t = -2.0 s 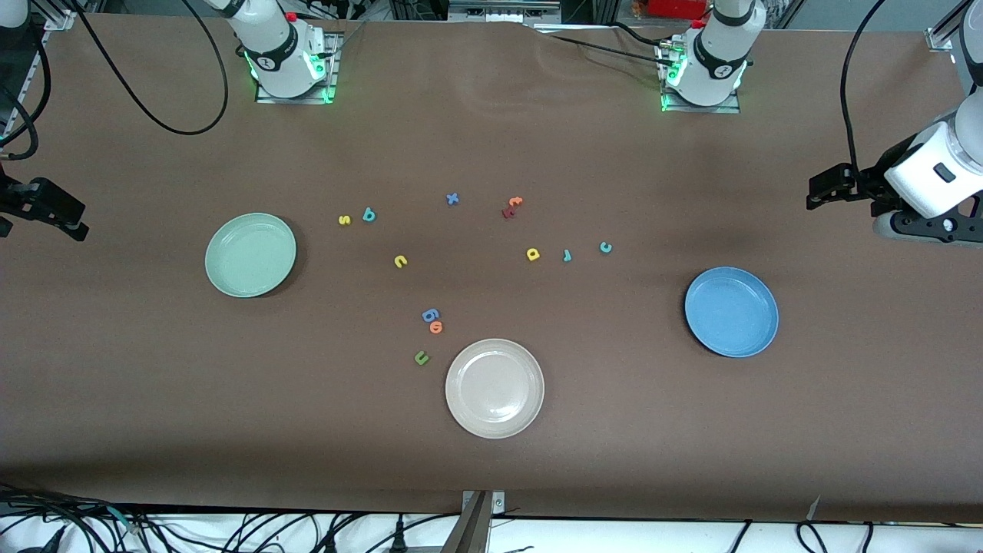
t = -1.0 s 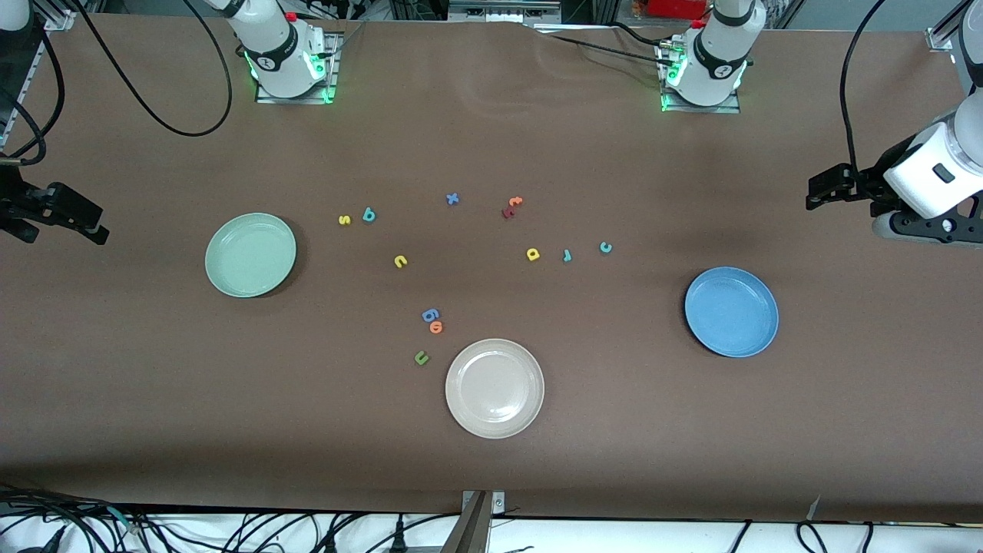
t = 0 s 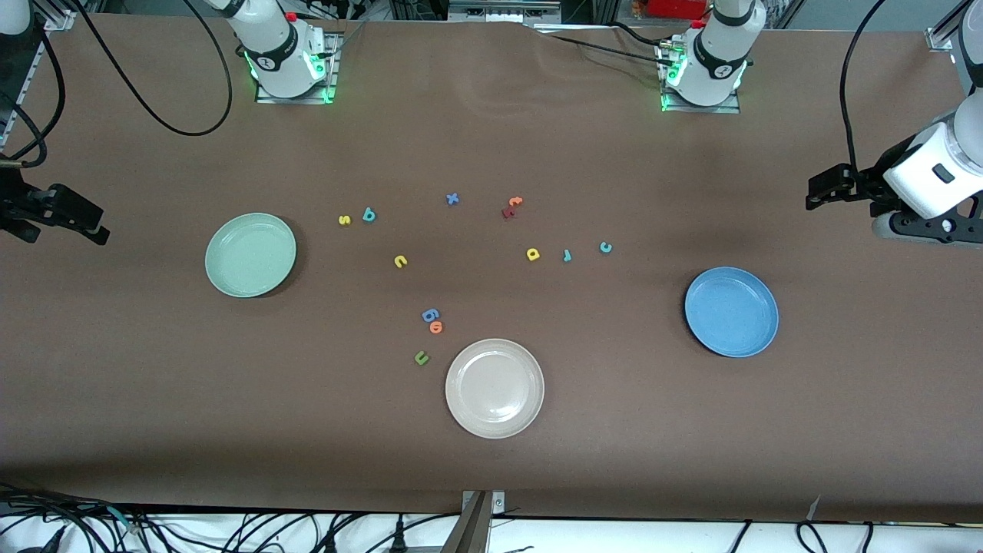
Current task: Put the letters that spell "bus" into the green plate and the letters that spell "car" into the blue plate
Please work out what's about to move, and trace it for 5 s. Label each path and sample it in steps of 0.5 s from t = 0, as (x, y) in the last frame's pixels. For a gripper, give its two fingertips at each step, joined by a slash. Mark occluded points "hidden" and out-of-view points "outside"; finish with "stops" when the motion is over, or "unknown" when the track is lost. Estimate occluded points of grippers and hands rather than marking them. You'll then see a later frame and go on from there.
robot's right gripper: (39, 237)/(103, 239) (42, 236)/(105, 238) (47, 232)/(109, 234) (49, 231)/(111, 233) (49, 231)/(111, 233) (50, 231)/(112, 233) (51, 231)/(113, 233) (53, 232)/(115, 234) (59, 235)/(119, 237) (63, 235)/(122, 240) (110, 225)/(162, 242)

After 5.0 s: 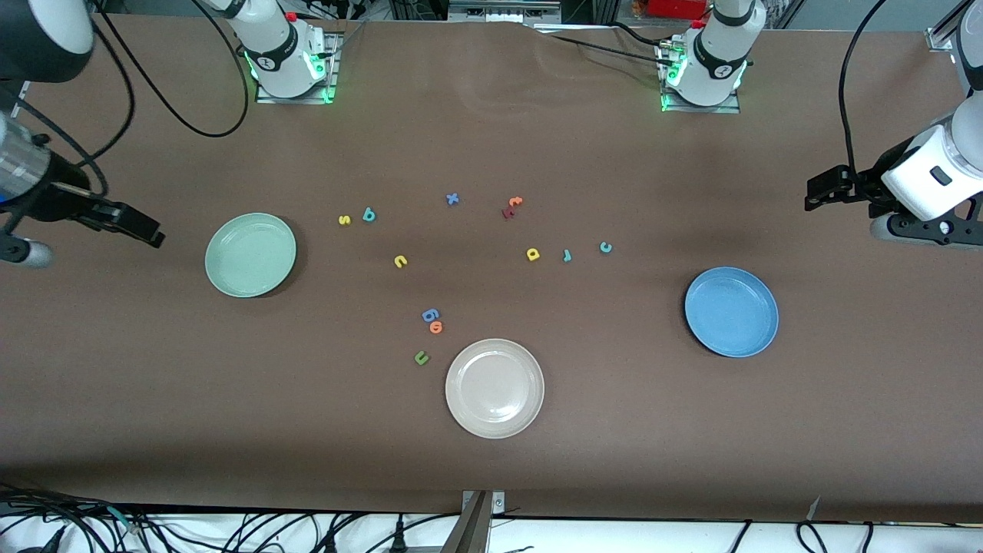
robot's left gripper: (808, 204)/(866, 211) (806, 206)/(864, 213) (796, 232)/(851, 238) (763, 242)/(813, 249) (691, 255)/(738, 261) (627, 260)/(669, 262) (592, 263)/(631, 261) (589, 260)/(626, 259) (589, 253)/(625, 251) (585, 249)/(614, 247) (589, 247)/(613, 244)
robot's right gripper: (107, 226)/(159, 241) (212, 224)/(254, 255) (307, 235)/(338, 268) (363, 252)/(385, 285) (387, 257)/(406, 289) (390, 249)/(408, 278) (392, 248)/(409, 275) (395, 252)/(408, 272) (399, 259)/(404, 267) (346, 252)/(353, 261) (270, 247)/(280, 255)

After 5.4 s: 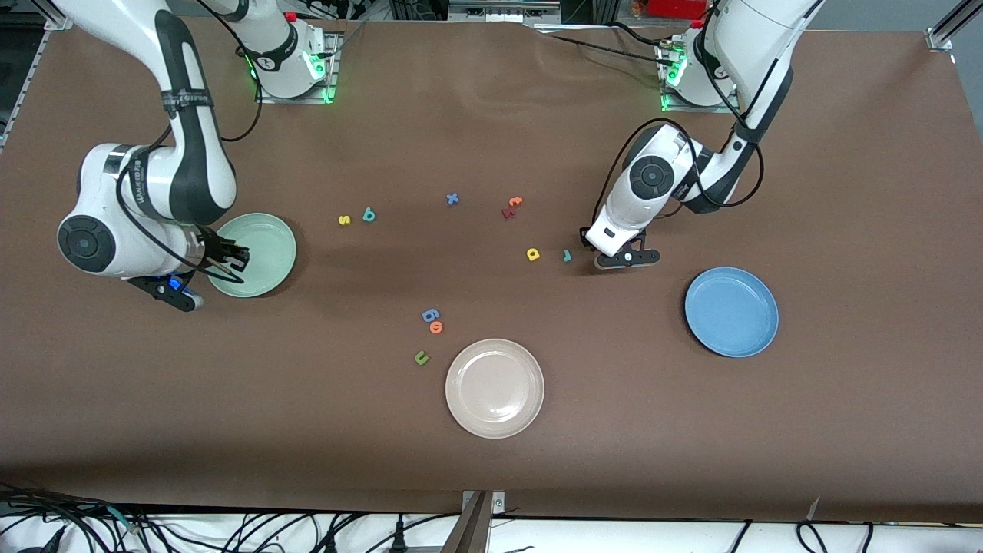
robot's left gripper: (591, 246)/(610, 244) (593, 246)/(608, 245) (595, 246)/(607, 245) (599, 244)/(611, 243) (663, 262)/(676, 264) (722, 284)/(735, 287) (718, 301)/(741, 306) (666, 293)/(708, 297) (584, 269)/(624, 265) (558, 256)/(595, 249) (556, 256)/(582, 250)
robot's right gripper: (232, 246)/(243, 252) (228, 251)/(239, 255) (230, 253)/(243, 257) (213, 244)/(248, 258) (258, 228)/(292, 247) (310, 224)/(343, 242) (327, 214)/(362, 225) (319, 218)/(355, 224) (323, 222)/(351, 227) (328, 221)/(355, 226) (337, 224)/(349, 226)

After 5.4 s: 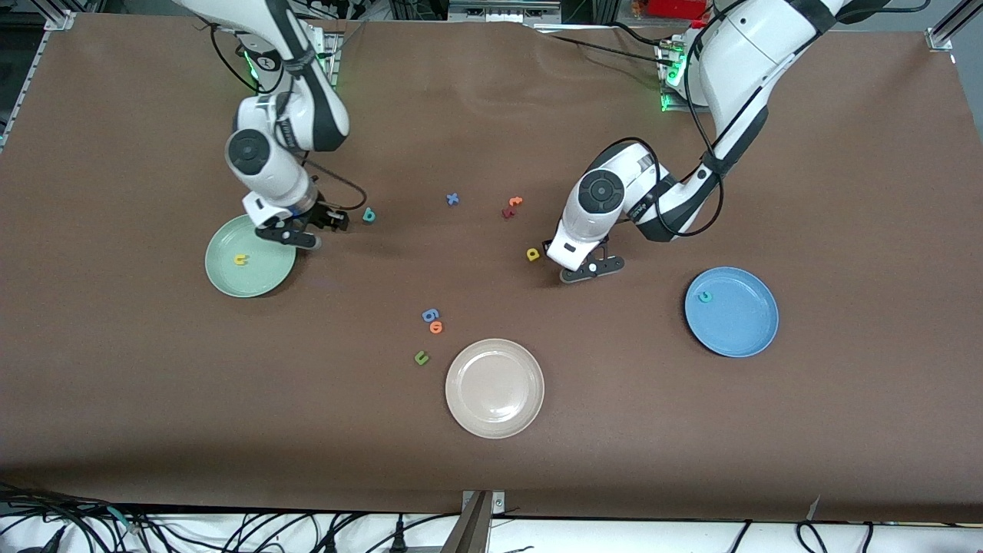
robot's left gripper: (558, 254)/(576, 250) (561, 255)/(573, 252) (561, 256)/(573, 253) (563, 256)/(570, 254) (569, 260)/(576, 258) (625, 278)/(633, 277) (696, 295)/(704, 297) (718, 300)/(726, 304) (702, 297)/(730, 312) (629, 285)/(668, 294) (553, 271)/(591, 269)
robot's right gripper: (323, 226)/(336, 229) (252, 231)/(265, 233) (231, 238)/(245, 240) (228, 232)/(266, 239) (309, 213)/(345, 227) (351, 213)/(384, 227) (346, 208)/(378, 222) (357, 205)/(385, 217) (364, 209)/(382, 217) (358, 214)/(377, 220) (360, 219)/(370, 222)

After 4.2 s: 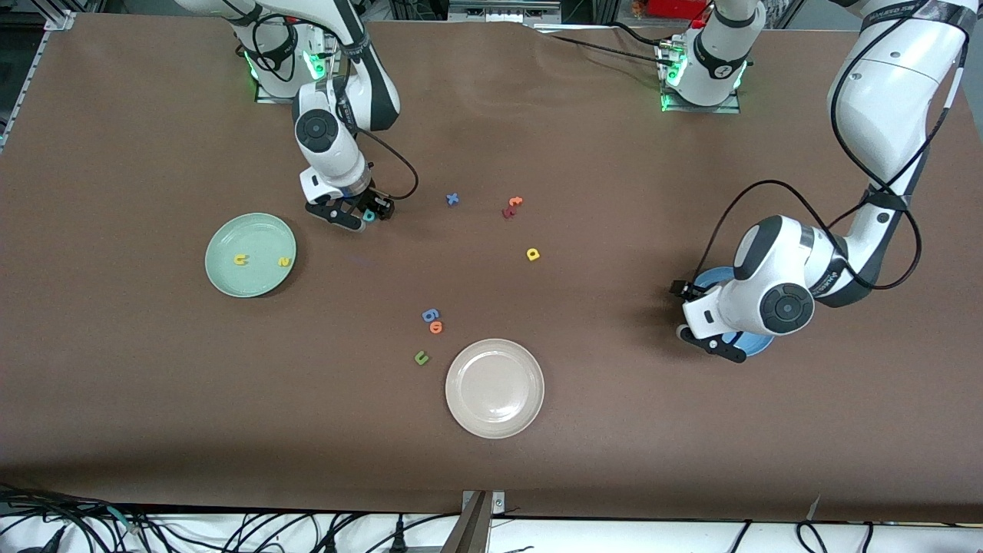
teal letter b: (369, 215) hidden hidden hidden hidden hidden (250, 237) stops
robot's left gripper: (676, 291)/(713, 306) (598, 281)/(637, 285) (541, 267)/(578, 260) (522, 257)/(558, 245) (519, 253)/(553, 243) (522, 254)/(549, 246) (520, 255)/(542, 248) (524, 256)/(537, 252) (527, 256)/(537, 252) (564, 267)/(576, 264) (640, 290)/(652, 292)
robot's right gripper: (364, 210)/(382, 217) (357, 216)/(374, 222) (360, 219)/(370, 222) (321, 230)/(331, 234) (253, 236)/(265, 239) (231, 235)/(245, 237) (213, 241)/(250, 247) (166, 231)/(211, 235) (131, 230)/(177, 235) (142, 235)/(186, 242) (114, 227)/(166, 232)

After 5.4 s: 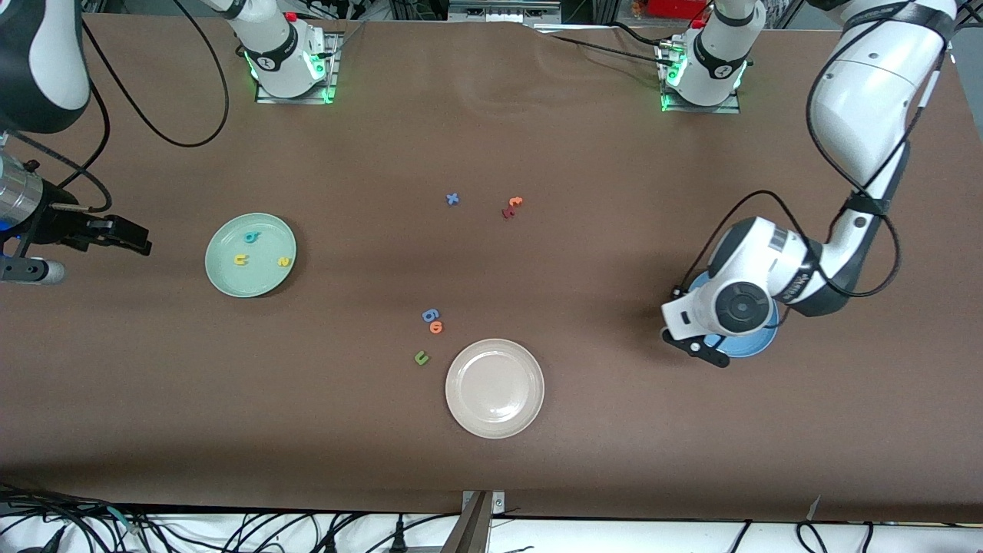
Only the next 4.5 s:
robot's left gripper: (690, 301)/(702, 306) (710, 301)/(732, 315) (719, 293)/(761, 314) (761, 270)/(809, 288) (808, 244)/(863, 255) (822, 212)/(884, 219) (845, 192)/(912, 195) (842, 194)/(904, 193) stops
robot's right gripper: (89, 245)/(146, 249) (66, 249)/(128, 251) (67, 249)/(129, 252) (45, 248)/(108, 254) (33, 250)/(95, 257) (25, 243)/(87, 251) (29, 244)/(89, 253) (39, 246)/(97, 255) (56, 253)/(112, 261) (78, 263)/(132, 272)

